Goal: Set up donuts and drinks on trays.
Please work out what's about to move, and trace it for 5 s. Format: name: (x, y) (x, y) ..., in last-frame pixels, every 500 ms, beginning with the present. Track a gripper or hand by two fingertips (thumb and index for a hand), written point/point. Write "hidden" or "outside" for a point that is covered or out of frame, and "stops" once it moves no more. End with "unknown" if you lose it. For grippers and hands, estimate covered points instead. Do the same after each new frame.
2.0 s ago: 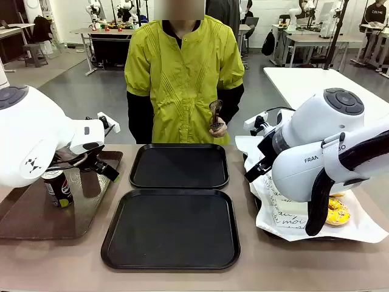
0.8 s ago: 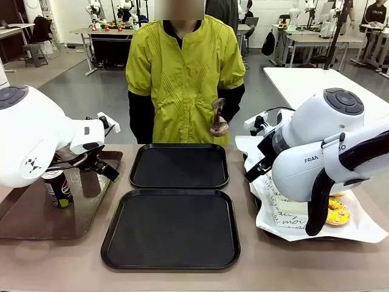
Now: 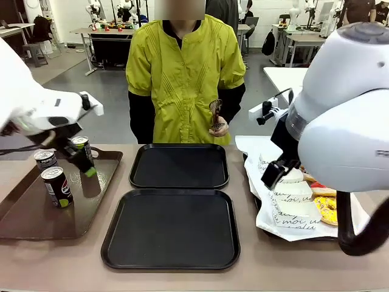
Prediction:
chocolate glazed donut: (312, 164) hidden hidden (312, 164) (312, 164) (312, 164) (313, 163) (313, 159) (310, 145) (306, 128) (295, 113)
metal tongs: (216, 116) (215, 115) (215, 115) (215, 116) (228, 111) (277, 123) (310, 131) (334, 135) (326, 126) (309, 119) (290, 111)
hand on the left: outside outside outside outside outside outside outside outside (164, 127)/(162, 132) (206, 131)/(208, 138) (263, 159)/(266, 167)
hand on the right: (218, 119)/(210, 130) (218, 117)/(210, 129) (218, 117)/(211, 129) (218, 117)/(212, 129) (236, 113)/(233, 123) (284, 112)/(291, 124) (314, 119)/(323, 130) (335, 123)/(347, 133) (325, 115)/(337, 120) (301, 113)/(311, 118) (280, 111)/(287, 117)
robot's left gripper: (93, 174)/(74, 157) (72, 176)/(53, 158) (64, 158)/(50, 160) (6, 116)/(6, 149) outside outside outside outside outside outside outside
robot's right gripper: (293, 167)/(268, 186) (311, 175)/(286, 199) (302, 170)/(279, 176) (348, 154)/(343, 129) outside outside outside stops

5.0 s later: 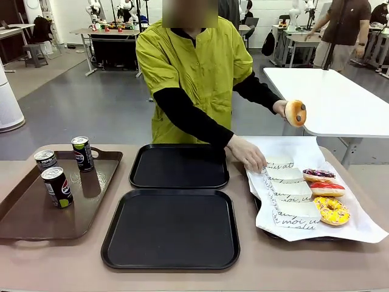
chocolate glazed donut: (295, 113) (263, 102) (228, 107) (193, 124) (189, 143) (207, 163) (208, 170) stops
white paper box with lettering: (277, 164) (235, 145) (206, 138) (185, 139) (187, 151) (204, 170) (206, 174) stops
metal tongs: (290, 111) (267, 105) (242, 108) (215, 117) (224, 112) (258, 97) (260, 95) (253, 102) (247, 111) (254, 112) (279, 118)
black Pepsi can: (58, 187) (58, 187) (58, 187) (58, 187) (58, 187) (58, 187) (58, 187) (57, 188) (56, 188) (54, 184) (45, 164)
hand on the left: (263, 159)/(266, 167) (221, 135)/(223, 143) (192, 126)/(194, 134) (173, 126)/(172, 133) (176, 138)/(174, 146) (192, 157)/(191, 167) (190, 162)/(186, 176) outside outside outside outside
hand on the right: (280, 111)/(287, 117) (267, 104)/(273, 113) (247, 105)/(253, 114) (223, 109)/(229, 118) (228, 106)/(235, 115) (251, 97)/(260, 106) (251, 95)/(261, 105) (246, 101)/(253, 111) (243, 108)/(245, 119) (249, 109)/(256, 120) (273, 114)/(284, 123)
robot's left gripper: outside (46, 131)/(12, 141) (58, 154)/(23, 157) (58, 153)/(23, 155) (65, 166)/(32, 166) (67, 171)/(35, 171) (69, 178)/(37, 178) (71, 184)/(40, 184) (62, 183)/(55, 183) (67, 182)/(49, 183) (57, 155)/(37, 155)

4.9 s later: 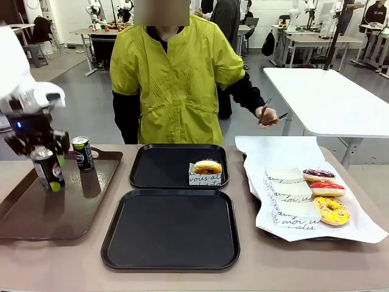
purple glazed donut: (319, 176) (319, 176) (318, 176) (318, 175) (317, 167) (307, 143) (297, 119) (247, 113) (214, 127) (206, 162) (205, 233)
white paper box with lettering: (284, 179) (284, 179) (284, 179) (284, 179) (284, 179) (282, 169) (281, 158) (240, 138) (211, 142) (208, 175) (207, 241)
metal tongs: (270, 115) (312, 131) (342, 146) (342, 145) (335, 137) (323, 120) (311, 103) (266, 99) (240, 104) (248, 92) (268, 84)
black Pepsi can: (48, 170) (33, 140) (48, 144) (106, 145) (131, 141) (91, 149) (51, 158) (55, 158) (100, 150) (105, 148) (27, 164)
hand on the left: outside outside (153, 145)/(147, 150) (160, 135)/(156, 141) (199, 135)/(200, 144) (232, 143)/(232, 152) (264, 152)/(264, 161) (226, 129)/(228, 139) (196, 128)/(198, 138) (190, 159)/(193, 172) (192, 221)/(188, 241)
hand on the right: (263, 112)/(274, 121) (314, 120)/(326, 128) (346, 139)/(356, 147) (345, 136)/(354, 145) (336, 126)/(346, 133) (322, 110)/(333, 115) (308, 94)/(320, 97) (273, 90)/(282, 95) (245, 93)/(254, 100) (255, 83)/(266, 88) (267, 80)/(280, 83)
robot's left gripper: (61, 166)/(42, 167) (47, 134)/(25, 134) (59, 138)/(38, 137) (114, 141)/(98, 138) (140, 138)/(125, 134) (69, 147)/(50, 146) (58, 152)/(38, 151) (66, 153)/(47, 151) (118, 145)/(102, 143) (113, 145)/(97, 143) (45, 159)/(27, 152)

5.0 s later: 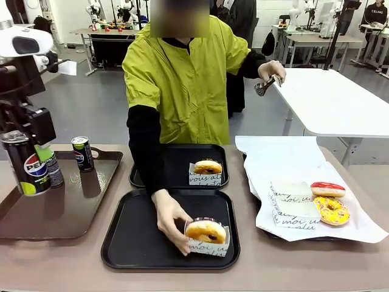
red glazed donut: (328, 190) (328, 190) (328, 190) (328, 190) (328, 190) (328, 190) (328, 190) (328, 190) (325, 184) (321, 174) (311, 152)
metal tongs: (268, 84) (257, 88) (247, 94) (245, 100) (248, 106) (264, 116) (300, 132) (336, 149) (346, 152) (337, 147) (318, 134)
black Pepsi can: (27, 164) (27, 164) (28, 164) (58, 159) (109, 150) (141, 146) (144, 152) (148, 158) stops
hand on the left: (192, 221)/(188, 241) (184, 184)/(181, 199) outside outside outside outside outside outside outside outside outside
hand on the right: (267, 80)/(280, 83) (258, 85)/(270, 91) (245, 95)/(255, 102) (242, 101)/(252, 109) (246, 105)/(256, 115) (263, 112)/(273, 124) (298, 126)/(308, 138) (334, 139)/(344, 152) (344, 140)/(355, 151) (339, 132)/(351, 141) (318, 124)/(331, 130)
robot's left gripper: (45, 159)/(27, 152) (46, 160)/(28, 153) (46, 160)/(28, 153) (90, 150)/(73, 145) (144, 142)/(129, 137) (150, 142)/(135, 137) (158, 146)/(144, 143) (160, 157)/(143, 152) (163, 153)/(142, 147) (152, 141)/(128, 133) (138, 145)/(112, 137)

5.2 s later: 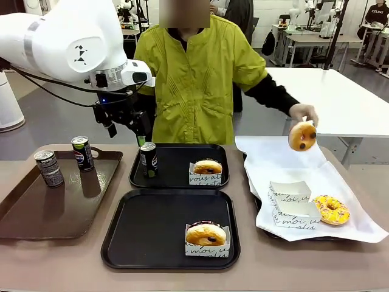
red glazed donut: (302, 136) (290, 123) (288, 117) (287, 111) (286, 104) (238, 98) (196, 97) (181, 113) (178, 111) (180, 128) (203, 185)
white paper box with lettering: (290, 195) (290, 195) (290, 195) (288, 194) (287, 193) (233, 154) (189, 122) (182, 125) (178, 120) (181, 138) (203, 193)
metal tongs: (305, 125) (289, 117) (285, 114) (283, 108) (281, 103) (248, 99) (220, 97) (208, 103) (216, 90) (247, 92) (257, 90)
hand on the left: outside outside (194, 123)/(191, 131) (236, 155)/(231, 164) (278, 186)/(271, 196) (221, 143)/(220, 153) (175, 110)/(178, 118) (168, 111)/(168, 119) (165, 108)/(164, 115) (164, 124)/(165, 134) (186, 177)/(188, 192)
hand on the right: (300, 121)/(314, 125) (282, 115)/(295, 119) (278, 113)/(289, 117) (276, 108)/(286, 112) (274, 103)/(284, 108) (252, 99)/(258, 106) (231, 96)/(235, 104) (219, 97)/(223, 103) (226, 91)/(230, 100) (244, 94)/(253, 102) (249, 93)/(261, 100)
robot's left gripper: (142, 145)/(116, 136) (142, 144)/(116, 136) (84, 125)/(55, 120) (45, 133)/(15, 133) (45, 136)/(15, 136) (45, 136)/(15, 136) (49, 147)/(20, 147) (55, 155)/(26, 155) (59, 162)/(31, 161) (62, 166)/(35, 166) (61, 169)/(42, 169)

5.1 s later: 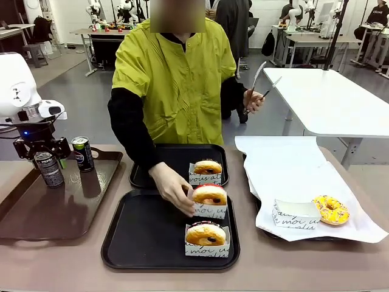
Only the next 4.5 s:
yellow sprinkled donut: (331, 210) (331, 210) (331, 210) (331, 210) (331, 210) (331, 210) (331, 210) (332, 206) (328, 179) (320, 147)
metal tongs: (258, 89) (258, 88) (254, 95) (251, 104) (256, 116) (294, 147) (323, 172) (328, 177) (327, 155) (320, 130)
gray-and-black Pepsi can: (50, 169) (50, 169) (43, 163) (32, 150) (23, 137) (30, 142) (95, 153) (135, 161) (113, 178) (67, 194)
hand on the left: (192, 189)/(194, 206) (192, 195)/(194, 213) (169, 137)/(168, 148) outside outside outside (160, 125)/(157, 131) (194, 120)/(194, 128) (252, 159)/(250, 170) (281, 201)/(278, 212)
hand on the right: (249, 92)/(261, 99) (250, 91)/(262, 99) (247, 96)/(255, 105) (245, 102)/(250, 112) (249, 111)/(255, 122) (280, 132)/(288, 142) (314, 160)/(324, 158) (317, 168)/(330, 165) (314, 149)/(328, 146) (308, 126)/(322, 124)
robot's left gripper: (59, 168)/(44, 168) (58, 168)/(47, 168) (57, 169)/(40, 169) (42, 141)/(22, 139) (38, 138)/(18, 135) (45, 144)/(25, 139) (105, 159)/(89, 150) (152, 162)/(139, 154) (129, 180)/(118, 172) (74, 198)/(67, 189)

